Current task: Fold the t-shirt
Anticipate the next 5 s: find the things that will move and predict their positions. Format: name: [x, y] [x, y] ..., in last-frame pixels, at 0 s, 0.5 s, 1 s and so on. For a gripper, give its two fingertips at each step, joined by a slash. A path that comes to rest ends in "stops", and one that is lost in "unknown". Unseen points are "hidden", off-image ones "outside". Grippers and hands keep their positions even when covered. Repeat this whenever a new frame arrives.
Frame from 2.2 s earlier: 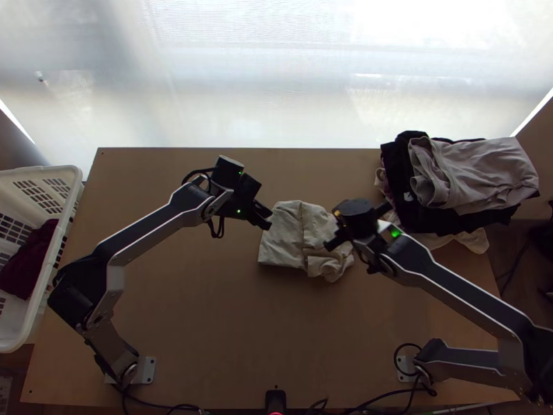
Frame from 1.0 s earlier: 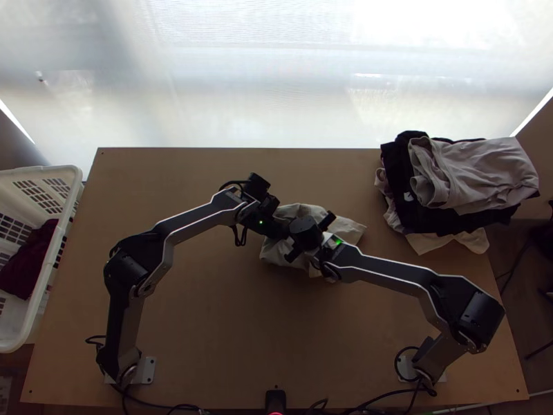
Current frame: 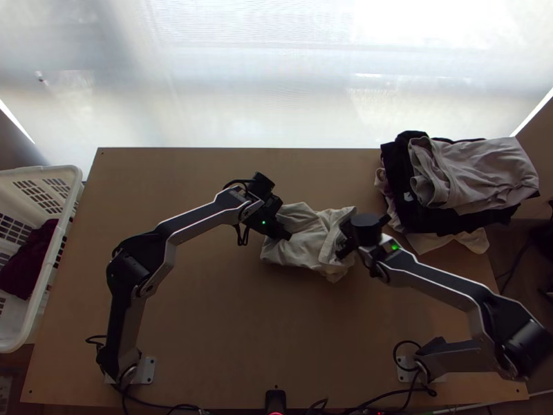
robot's left gripper: [278, 243]/[278, 243] [278, 244]/[278, 244] [277, 244]/[277, 244] [277, 244]/[277, 244] [277, 245]/[277, 245] [277, 244]/[277, 244] [266, 220]/[284, 231] [223, 193]/[245, 203] [166, 186]/[192, 196] [133, 197]/[161, 204] [129, 198]/[156, 205]
robot's right gripper: [354, 221]/[354, 221] [385, 223]/[385, 223] [348, 214]/[348, 214] [328, 214]/[328, 214] [342, 227]/[342, 227] [387, 229]/[387, 229] [360, 246]/[376, 231] [310, 273]/[326, 247] [274, 273]/[288, 246] [264, 270]/[276, 246] [272, 249]/[283, 226]

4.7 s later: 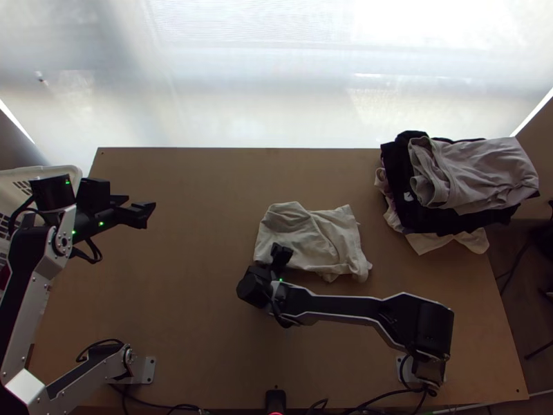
cream t-shirt: [311, 241] [315, 237] [312, 218] [321, 178] [372, 124] [403, 110] [440, 114] [477, 134] [489, 162] [491, 165] [492, 166]
robot's left gripper: [130, 199]/[158, 207] [129, 197]/[156, 205] [121, 193]/[149, 200] [117, 195]/[147, 200] [113, 207]/[144, 210] [113, 214]/[144, 217] [114, 215]/[145, 218] [122, 215]/[152, 220] [127, 216]/[157, 223] [128, 217]/[159, 225] [129, 224]/[159, 233]
robot's right gripper: [264, 268]/[275, 244] [280, 234]/[287, 218] [283, 196]/[284, 194] [320, 126]/[322, 124] [371, 74]/[374, 73] [411, 46]/[414, 44] [462, 42]/[465, 41] [535, 101]/[538, 101] [520, 166]/[533, 165] [515, 160]/outside [522, 139]/outside

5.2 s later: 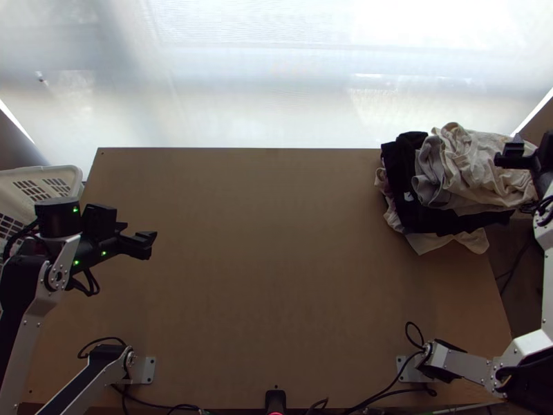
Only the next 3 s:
robot's left gripper: [128, 227]/[159, 236] [118, 234]/[151, 245] [102, 242]/[140, 253] [130, 244]/[164, 258] [145, 255]/[174, 271] stops
robot's right gripper: [510, 131]/[549, 130] [516, 152]/[517, 152] [472, 220]/[472, 220] [445, 241]/[446, 241] [416, 254]/[438, 251] [409, 256]/[447, 252] [410, 256]/[448, 252]

